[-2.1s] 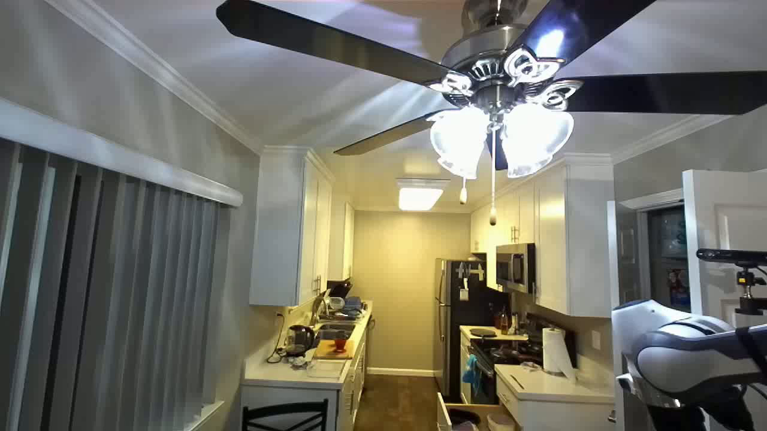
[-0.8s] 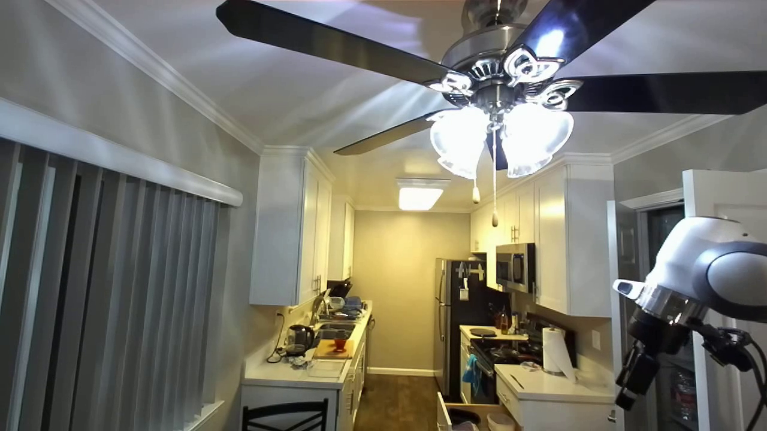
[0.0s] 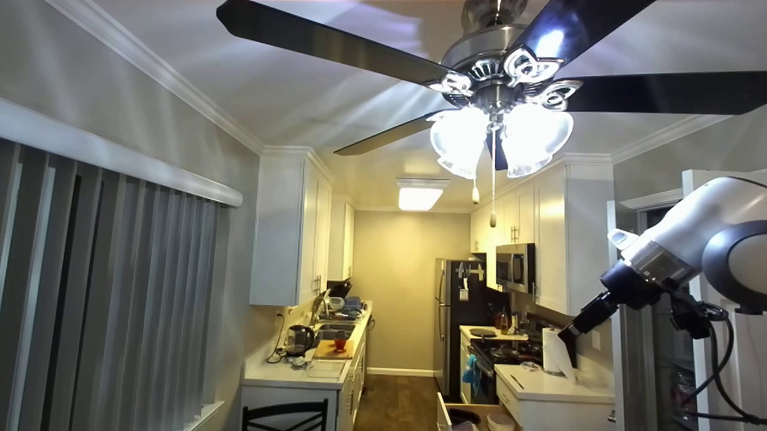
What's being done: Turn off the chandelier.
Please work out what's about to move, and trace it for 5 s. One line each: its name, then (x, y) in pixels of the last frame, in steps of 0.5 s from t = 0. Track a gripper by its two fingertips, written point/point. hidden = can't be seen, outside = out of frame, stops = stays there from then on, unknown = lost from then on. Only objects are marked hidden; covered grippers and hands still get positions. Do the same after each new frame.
gripper: (575, 328)/(562, 339) (570, 323)/(552, 328) (559, 306)/(537, 302) (553, 278)/(530, 270) (552, 279)/(527, 273) (555, 293)/(529, 293) (555, 293)/(529, 292) (560, 253)/(533, 250) (536, 196)/(504, 197) (539, 212)/(506, 216) (529, 205)/(496, 209)

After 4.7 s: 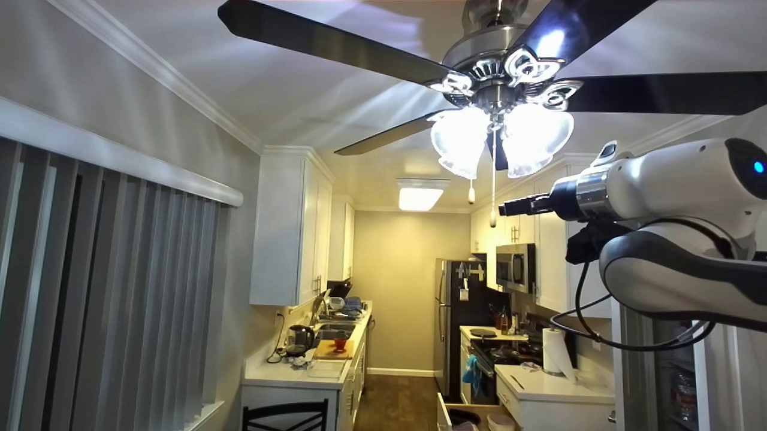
gripper: (534, 207)/(501, 211) (527, 204)/(495, 207) (522, 204)/(490, 206) (521, 204)/(490, 206) (522, 197)/(490, 202) (517, 208)/(487, 215) (510, 203)/(480, 210) (503, 207)/(477, 213) (494, 212)/(483, 214) stops

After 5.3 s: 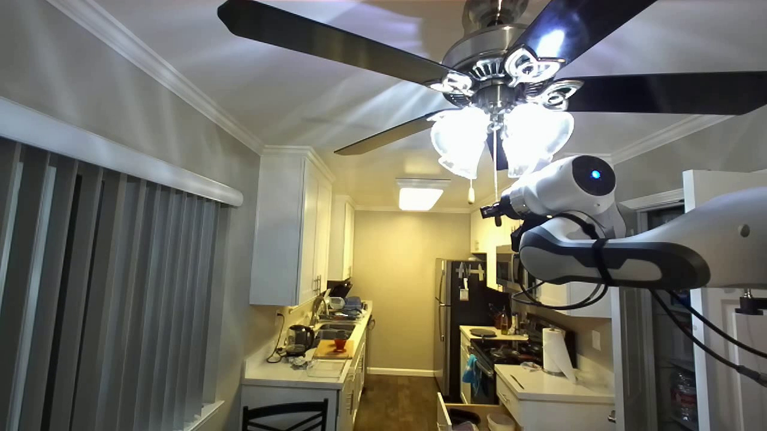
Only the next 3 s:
gripper: (490, 214)/(487, 214) (493, 214)/(484, 216) (491, 214)/(486, 215) (489, 219)/(484, 221) (489, 219)/(484, 220) (492, 228)/(473, 233) (500, 235)/(471, 243)

